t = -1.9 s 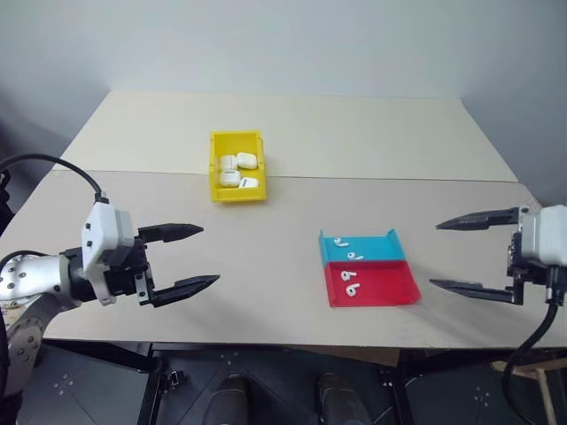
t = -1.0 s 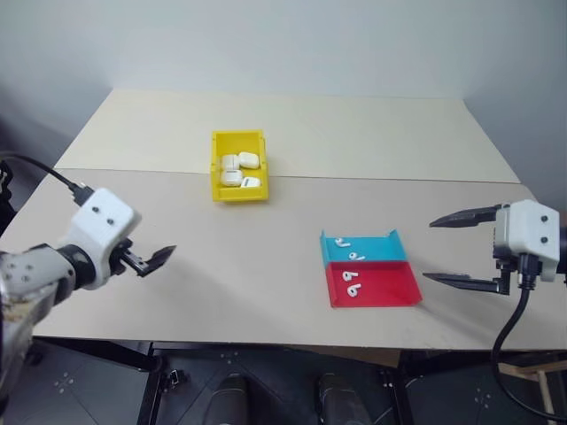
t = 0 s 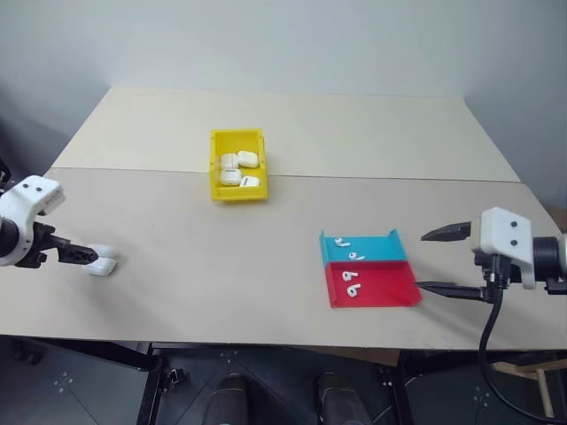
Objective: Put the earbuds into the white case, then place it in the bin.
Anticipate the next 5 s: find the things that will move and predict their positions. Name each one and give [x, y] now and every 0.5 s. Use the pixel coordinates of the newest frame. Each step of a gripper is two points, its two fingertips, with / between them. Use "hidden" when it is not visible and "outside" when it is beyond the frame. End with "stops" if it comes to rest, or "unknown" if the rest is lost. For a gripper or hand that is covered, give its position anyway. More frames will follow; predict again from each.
white earbud charging case: [99, 260] [99, 260] [99, 260] [129, 220] [181, 181] [247, 216] [266, 254] [268, 267] stops
left gripper: [81, 245]/[98, 257] [93, 249]/[109, 263] [105, 253]/[120, 269] [134, 217]/[151, 234] [182, 180]/[201, 201] [248, 204]/[266, 237] [267, 239]/[281, 276] [270, 251]/[283, 289] stops
right gripper: [420, 238]/[414, 283] [423, 239]/[415, 283] [425, 240]/[415, 283] [427, 235]/[416, 278] [428, 229]/[419, 274] [390, 247]/[398, 290] [354, 262]/[369, 298] [349, 270]/[361, 297] [349, 276]/[359, 297] [349, 281]/[357, 296] [350, 284]/[355, 295]

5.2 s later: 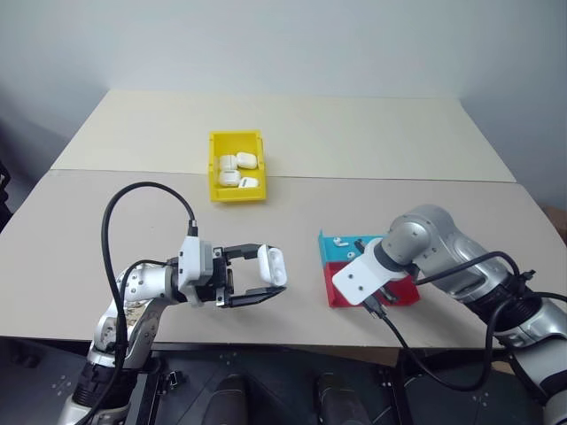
white earbud charging case: [272, 266] [273, 263] [299, 229] [320, 226] [321, 221] [321, 224] [321, 225] [303, 244] [268, 279] [273, 280] [276, 278]
white earbud: hidden hidden [359, 211] [360, 177] [333, 197] [328, 208] [328, 210] [309, 233] [273, 268] [278, 270] [280, 267]
left gripper: [274, 250]/[287, 288] [275, 247]/[288, 285] [299, 212]/[316, 255] [322, 208]/[335, 256] [323, 203]/[338, 250] [322, 206]/[337, 253] [322, 207]/[336, 255] [305, 227]/[317, 272] [271, 261]/[280, 302] [277, 263]/[286, 302] [278, 261]/[289, 300]
right gripper: [350, 285]/[354, 295] [350, 285]/[354, 295] [354, 203]/[353, 220] [353, 167]/[350, 186] [328, 186]/[325, 207] [323, 197]/[320, 218] [323, 195]/[321, 220] [334, 200]/[334, 232] [346, 218]/[351, 239] [333, 228]/[339, 243] [331, 236]/[337, 247]

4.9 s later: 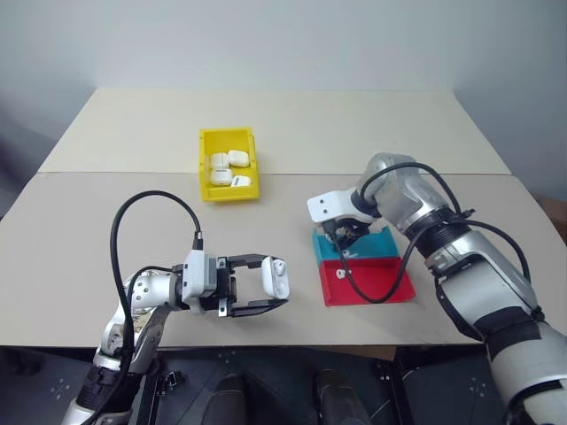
white earbud charging case: [276, 278] [276, 276] [278, 271] [281, 265] [311, 240] [325, 231] stops
white earbud: [280, 267] [280, 264] [282, 260] [285, 254] [316, 229] [330, 220] stops
white earbud: [335, 241] hidden hidden hidden [369, 167] [352, 217] [338, 231] [333, 234] [332, 238] stops
left gripper: [278, 261]/[289, 300] [279, 258]/[289, 297] [280, 254]/[292, 293] [283, 248]/[295, 287] [312, 222]/[325, 265] [327, 213]/[341, 257] stops
right gripper: [331, 236]/[338, 248] [332, 236]/[336, 246] [333, 231]/[336, 240] [334, 223]/[338, 232] [361, 172]/[357, 187] [350, 211]/[343, 227] [337, 223]/[330, 240] [333, 226]/[326, 243] [330, 228]/[324, 248] [338, 226]/[333, 244] [366, 209]/[360, 228]

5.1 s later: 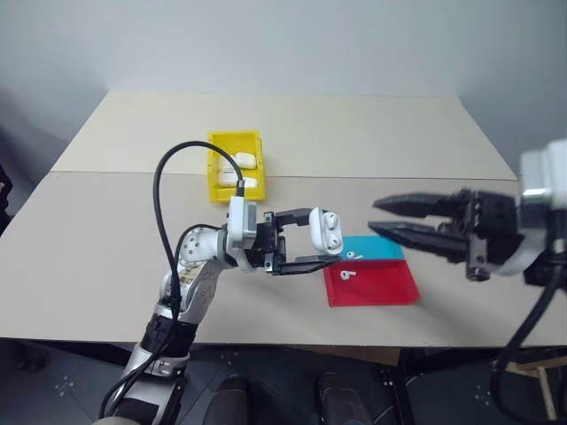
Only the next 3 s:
white earbud charging case: [326, 232] [334, 237] [337, 239] [312, 191] hidden [250, 171] [250, 171]
white earbud: [333, 241] [341, 245] [345, 246] hidden hidden hidden hidden
left gripper: [328, 214]/[342, 258] [335, 218]/[346, 260] [338, 219]/[349, 260] [306, 175]/[324, 209] [248, 132]/[273, 147] [220, 140]/[260, 139] [208, 171]/[240, 195]
right gripper: [372, 205]/[367, 225] [304, 215]/[302, 222] [305, 223]/[303, 229] [333, 201]/[333, 205] [363, 185]/[363, 189] [369, 192]/[369, 195] [402, 225]/[402, 228]

